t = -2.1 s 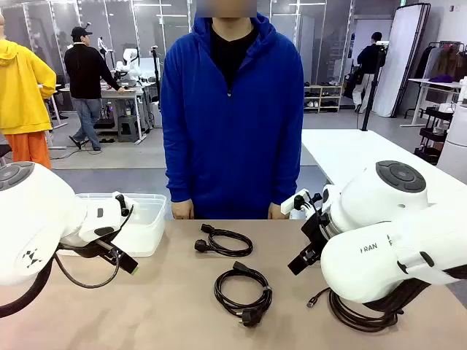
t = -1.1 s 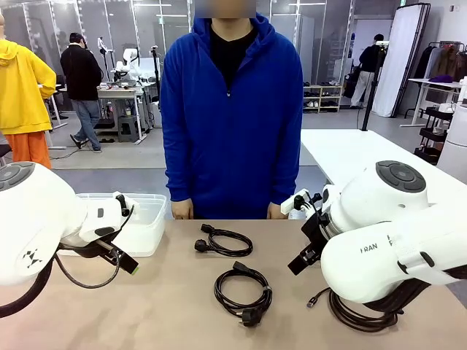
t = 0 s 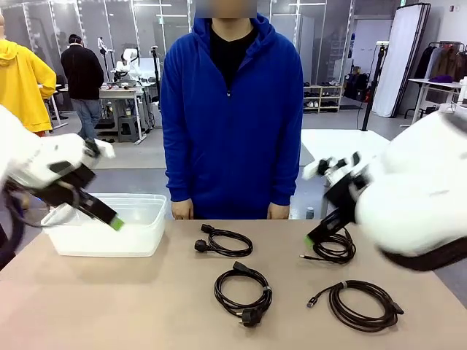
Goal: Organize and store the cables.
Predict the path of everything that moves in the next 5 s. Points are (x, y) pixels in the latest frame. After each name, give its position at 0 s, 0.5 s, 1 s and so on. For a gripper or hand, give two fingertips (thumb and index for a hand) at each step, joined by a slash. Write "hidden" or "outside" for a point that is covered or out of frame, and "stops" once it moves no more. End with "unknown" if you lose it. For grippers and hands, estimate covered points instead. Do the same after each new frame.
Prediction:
black power cord: (225, 241) (225, 241) (225, 241) (225, 241) (225, 241) (222, 235) (224, 219) (263, 176) (303, 141) (344, 141) (346, 138)
hand on the left: (191, 219)/(186, 225) (191, 219)/(186, 225) (192, 219)/(187, 225) (202, 218)/(196, 223) (233, 193)/(233, 201) (230, 210)/(231, 216) (233, 198)/(231, 203) (263, 166)/(262, 173) (299, 139)/(298, 147) (348, 136)/(348, 144) (353, 132)/(351, 140)
hand on the right: (269, 219)/(274, 225) (269, 219)/(274, 225) (269, 219)/(274, 225) (271, 218)/(276, 222) (271, 215)/(276, 219) (266, 211)/(269, 214) (260, 206)/(263, 211) (279, 166)/(279, 174) (303, 133)/(304, 144) (342, 133)/(349, 144) (345, 135)/(347, 144)
robot's left gripper: (123, 231)/(101, 219) (50, 196)/(35, 184) outside outside outside outside outside outside (113, 219)/(108, 204) (182, 253)/(164, 234) (190, 252)/(169, 234)
robot's right gripper: (330, 226)/(306, 243) (419, 206)/(408, 224) outside stops

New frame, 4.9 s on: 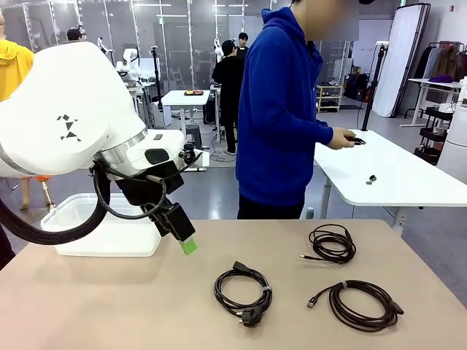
black power cord: (348, 140) (336, 131) (326, 133) (326, 132) (332, 135) (318, 137) (304, 139) (240, 148) (226, 147) (244, 149) (255, 152)
hand on the left: (355, 135)/(353, 144) (345, 119)/(344, 124) (354, 142)/(355, 146) (368, 168)/(370, 171) (355, 150)/(355, 155) (330, 148)/(331, 155) (304, 147)/(308, 154) (237, 147)/(239, 155) (220, 151)/(223, 157) (234, 150)/(236, 157) (249, 155)/(246, 160)
hand on the right: (346, 135)/(349, 144) (340, 137)/(341, 142) (329, 138)/(333, 143) (322, 137)/(326, 142) (330, 137)/(335, 143) (318, 140)/(321, 146) (306, 143)/(307, 149) (245, 149)/(243, 156) (232, 152)/(228, 158) (248, 151)/(244, 158) (259, 154)/(255, 160)
robot's left gripper: (190, 251)/(169, 234) (192, 253)/(171, 235) (261, 253)/(242, 231) (281, 258)/(266, 235) (282, 257)/(267, 235) (281, 266)/(265, 245) (281, 287)/(262, 266) (280, 292)/(260, 271) (279, 285)/(251, 268) (281, 281)/(246, 274) (289, 281)/(254, 277)

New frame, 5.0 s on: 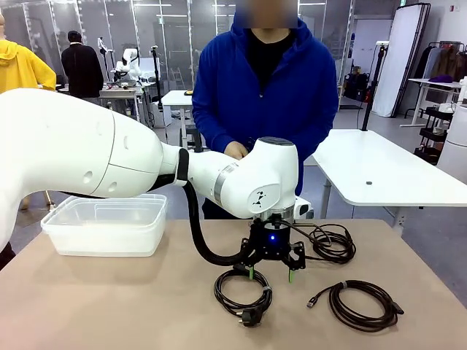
black power cord: (255, 152) (238, 152) (222, 154) (219, 157) (233, 166) (235, 162) (237, 157) (237, 154) (237, 151) (238, 146) (240, 137)
black power cord: (244, 293) (244, 293) (244, 293) (244, 293) (243, 293) (240, 285) (238, 277) (238, 276) (239, 276) (239, 250) (200, 214)
hand on the left: (249, 155)/(246, 160) (234, 158)/(232, 163) (220, 160)/(222, 165) (203, 165)/(207, 169) (200, 167)/(198, 174) (210, 162)/(209, 169) (219, 158)/(220, 164) (222, 155)/(224, 161) (224, 152)/(225, 158) (226, 146)/(228, 151) (229, 139)/(231, 144)
hand on the right: (259, 154)/(255, 160) (245, 154)/(240, 163) (229, 152)/(223, 165) (228, 155)/(223, 169) (240, 160)/(241, 168) (242, 157)/(241, 165) (243, 155)/(241, 162) (244, 153)/(241, 160) (244, 150)/(241, 157) (244, 143)/(241, 149) (244, 137)/(239, 143)
robot's left gripper: (289, 281)/(254, 277) (287, 281)/(252, 277) (285, 291)/(251, 287) (277, 293)/(260, 291) (272, 295)/(261, 293) (268, 293)/(262, 292) (264, 268)/(257, 268) (262, 262)/(256, 261) (262, 262)/(256, 261) (261, 236)/(255, 235) (223, 195)/(217, 195)

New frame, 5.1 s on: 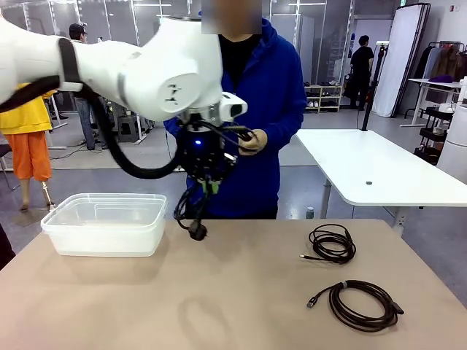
black power cord: (241, 136) (242, 133) (244, 130) (244, 130) (246, 134) (245, 137) (244, 141) (244, 143) (244, 146) (243, 149) (239, 143)
black power cord: (193, 207) (142, 200) (142, 204) (131, 203) (91, 184) (77, 189) (80, 204) (94, 219) (104, 229) (109, 231) (109, 231)
hand on the left: (230, 138)/(231, 142) (238, 140)/(233, 142) (241, 146)/(244, 152) (240, 141)/(239, 150) (235, 137)/(235, 142) (232, 133)/(233, 138) (234, 138)/(237, 140) (236, 136)/(235, 141) (240, 127)/(240, 138) (242, 122)/(246, 128) (243, 115)/(242, 122)
hand on the right: (244, 136)/(239, 142) (242, 137)/(238, 146) (242, 135)/(239, 143) (242, 138)/(242, 144) (244, 140)/(239, 147) (244, 144)/(237, 151) (244, 149)/(238, 157) (243, 152)/(238, 160) (243, 152)/(239, 159) (244, 140)/(247, 144) (245, 117)/(243, 132)
robot's left gripper: (214, 192)/(208, 191) (162, 183)/(157, 182) (159, 187)/(153, 187) (147, 185)/(141, 185) (105, 165)/(99, 165) (92, 175)/(86, 175) (97, 194)/(92, 194) (107, 208)/(101, 208) (114, 207)/(95, 207) (120, 201)/(90, 202) (121, 201)/(91, 202)

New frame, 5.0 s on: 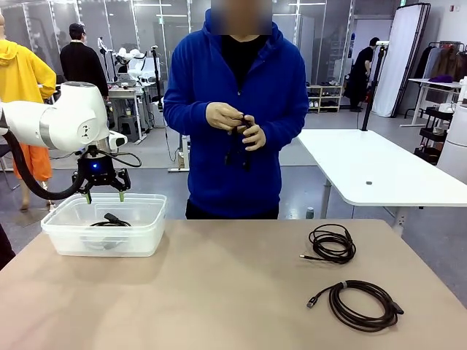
black power cord: (239, 143) (245, 141) (246, 137) (247, 138) (246, 147) (243, 144) stops
hand on the right: (245, 117)/(243, 132) (242, 117)/(241, 130) (242, 107)/(243, 122) (242, 111)/(242, 125) (239, 121)/(242, 127) (237, 122)/(242, 126) (242, 117)/(238, 124) (244, 119)/(238, 126) (243, 120)/(240, 125) (242, 116)/(242, 120) (242, 115)/(242, 120)
robot's left gripper: (121, 201)/(91, 202) (121, 201)/(91, 202) (121, 201)/(91, 202) (121, 201)/(91, 203) (108, 187)/(79, 189) (85, 182)/(59, 181) (50, 196)/(28, 190) (38, 208)/(22, 197) (2, 211)/outside outside outside

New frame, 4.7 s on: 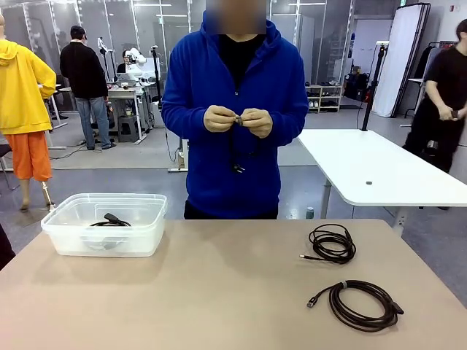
black power cord: (244, 142) (244, 141) (242, 142) (239, 144) (241, 151) (238, 159) (232, 171) (229, 185) (236, 252) (232, 268) (229, 281)
hand on the left: (236, 115)/(236, 119) (240, 120)/(241, 126) (238, 122)/(240, 126) (237, 129)/(239, 137) (237, 134)/(241, 142) (236, 148)/(237, 154) (223, 164)/(224, 170) (212, 185)/(212, 192) (189, 200)/(192, 206) (185, 201)/(187, 207) (186, 203)/(186, 209)
hand on the right: (242, 114)/(241, 119) (242, 115)/(242, 120) (241, 122)/(242, 126) (239, 131)/(238, 138) (238, 135)/(238, 140) (239, 146)/(239, 155) (238, 165)/(233, 176) (235, 179)/(239, 195) (235, 239)/(228, 233) (250, 225)/(241, 232) (267, 211)/(257, 222)

